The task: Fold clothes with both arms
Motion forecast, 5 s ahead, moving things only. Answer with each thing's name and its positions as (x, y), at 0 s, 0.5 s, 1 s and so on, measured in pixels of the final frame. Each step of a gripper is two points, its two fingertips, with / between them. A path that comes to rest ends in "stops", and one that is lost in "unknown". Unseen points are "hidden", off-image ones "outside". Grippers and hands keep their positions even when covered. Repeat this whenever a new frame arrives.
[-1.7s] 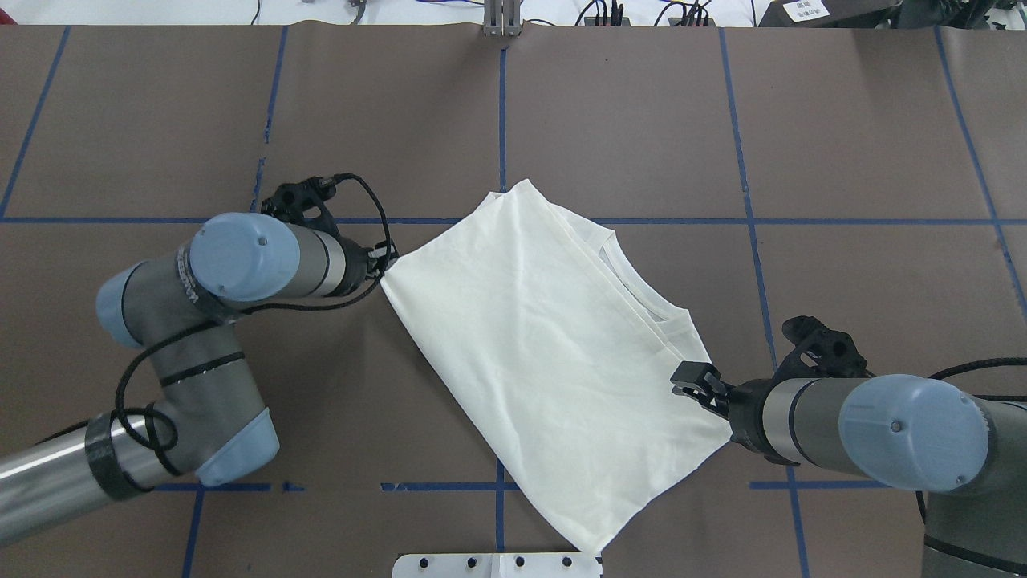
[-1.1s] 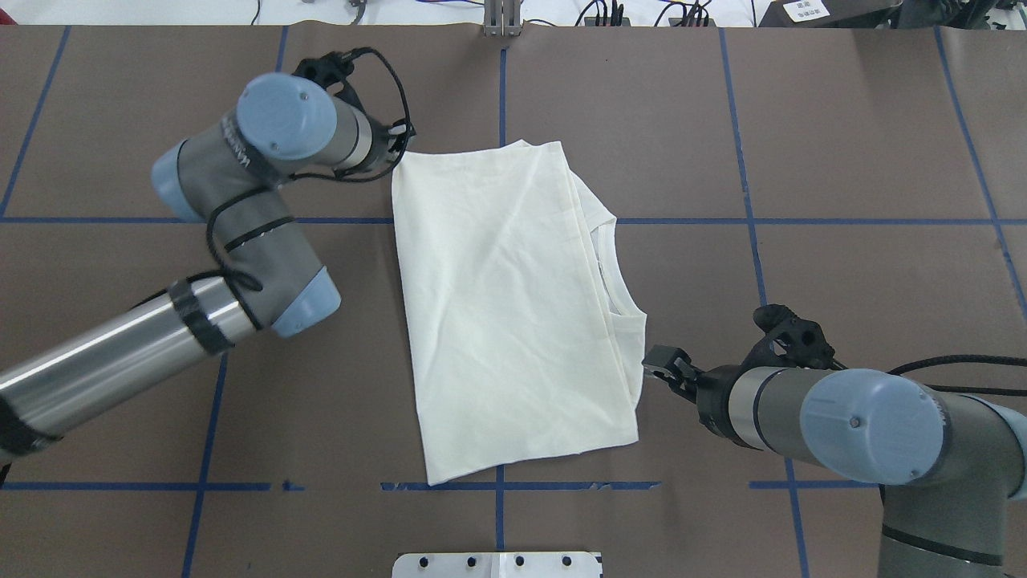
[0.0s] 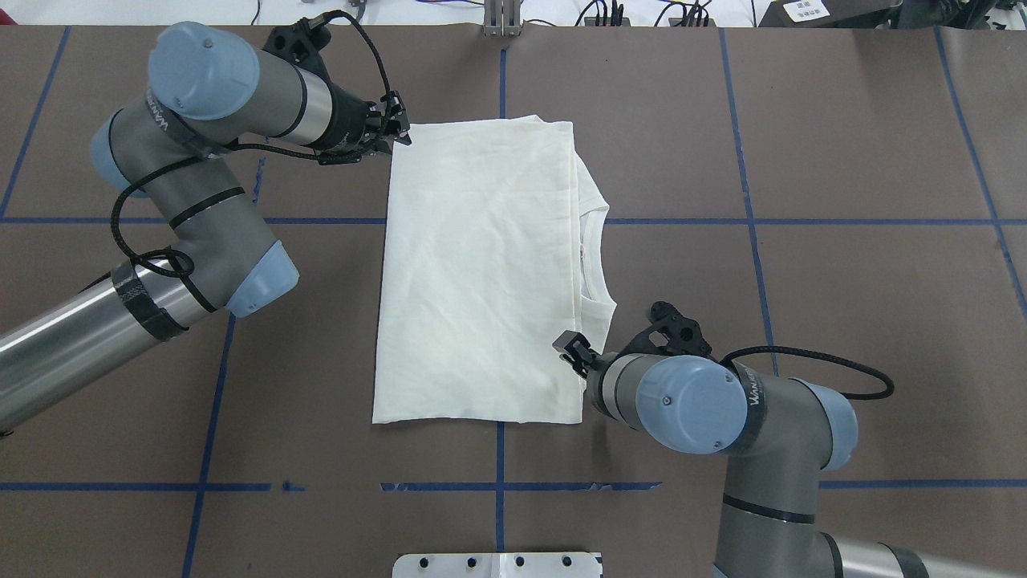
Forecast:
white T-shirt: (488, 271) (488, 271) (488, 271) (488, 271) (495, 278) (502, 292) (502, 292) (502, 292) (502, 292) (502, 292) (503, 320)
robot's left gripper: (389, 152)/(407, 141) (389, 153)/(407, 142) (388, 153)/(406, 142) (382, 158)/(400, 147) (382, 214)/(399, 202) (390, 371)/(412, 354) (389, 436)/(416, 416) (386, 455)/(414, 435) (387, 456)/(407, 441) (402, 444)/(403, 444) (404, 473)/(404, 473)
robot's right gripper: (560, 357)/(599, 398) (559, 363)/(595, 400) (559, 372)/(590, 403) (572, 382)/(574, 384) (583, 385)/(585, 387) (589, 405)/(591, 407) (589, 407)/(591, 409) (588, 407)/(590, 410) (588, 406)/(591, 408) (589, 406)/(591, 408) (602, 410)/(604, 412)

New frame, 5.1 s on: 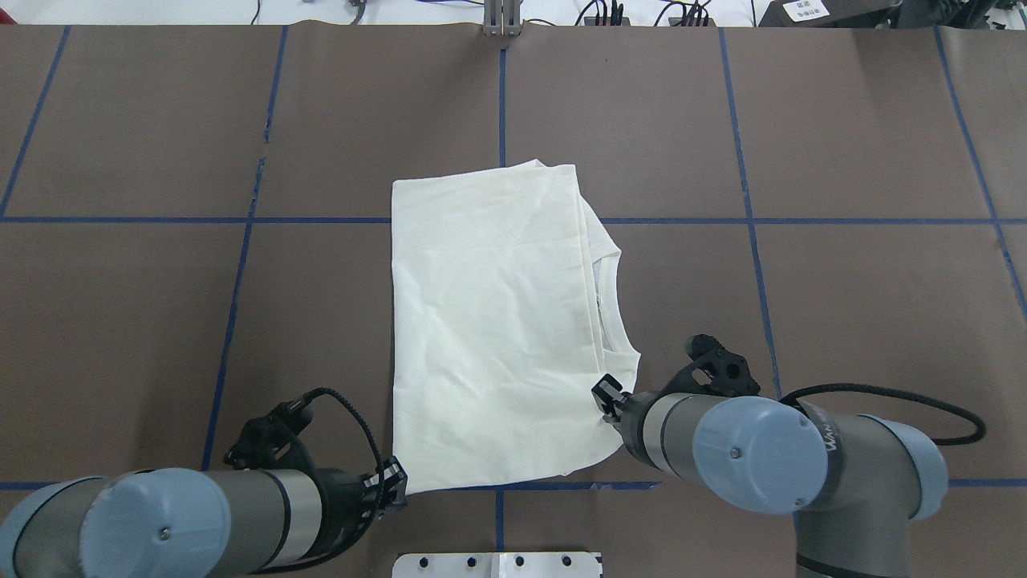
white T-shirt: (504, 329) (505, 336) (505, 317) (504, 294) (502, 279) (498, 274) stops
robot's left gripper: (403, 491)/(403, 491) (425, 480)/(425, 480) (409, 346)/(410, 346) (397, 282)/(397, 282) (388, 232)/(388, 232) (375, 188)/(384, 183) (385, 189)/(402, 180) (380, 235)/(390, 231) (387, 293)/(388, 293) (412, 331)/(413, 330) (428, 381)/(428, 381)
robot's right gripper: (608, 414)/(610, 416) (621, 396)/(623, 398) (592, 295)/(594, 298) (566, 238)/(568, 241) (558, 216)/(559, 218) (547, 168)/(569, 186) (515, 163)/(559, 202) (515, 204)/(546, 232) (533, 218)/(534, 218) (536, 210)/(536, 210) (537, 209)/(537, 209)

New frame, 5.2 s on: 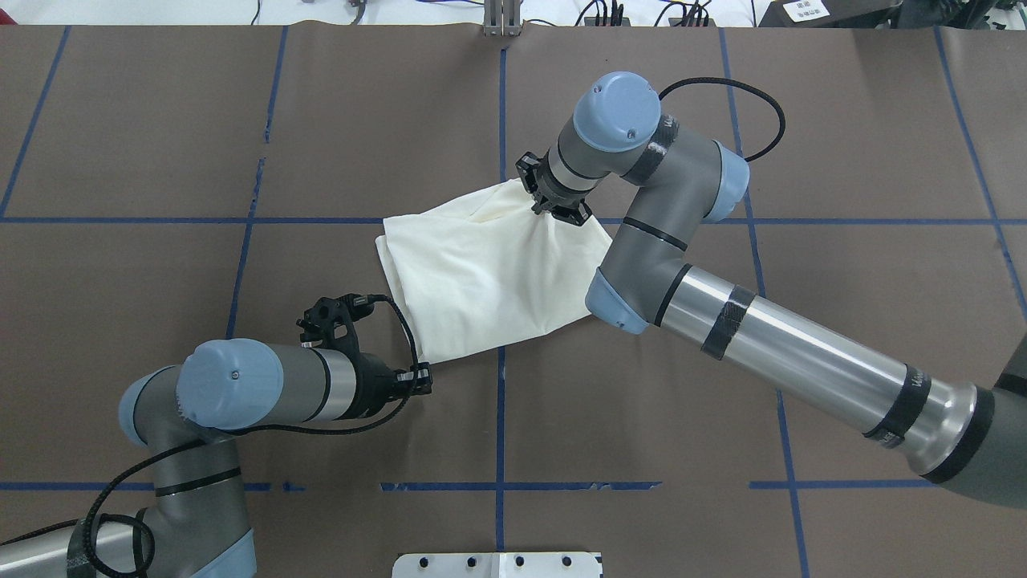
robot's left gripper: (435, 398)/(436, 397) (447, 375)/(447, 375) (456, 332)/(457, 332) (446, 321)/(446, 321) (416, 329)/(417, 329) (413, 325)/(413, 325) (358, 283)/(358, 283) (164, 202)/(165, 202) outside outside outside
robot's right gripper: (537, 208)/(537, 209) (537, 208)/(538, 208) (538, 205)/(538, 205) (539, 204)/(539, 204) (540, 203)/(540, 203) (541, 197)/(542, 197) (595, 177)/(625, 205) (770, 173)/(821, 201) (988, 224)/outside outside outside

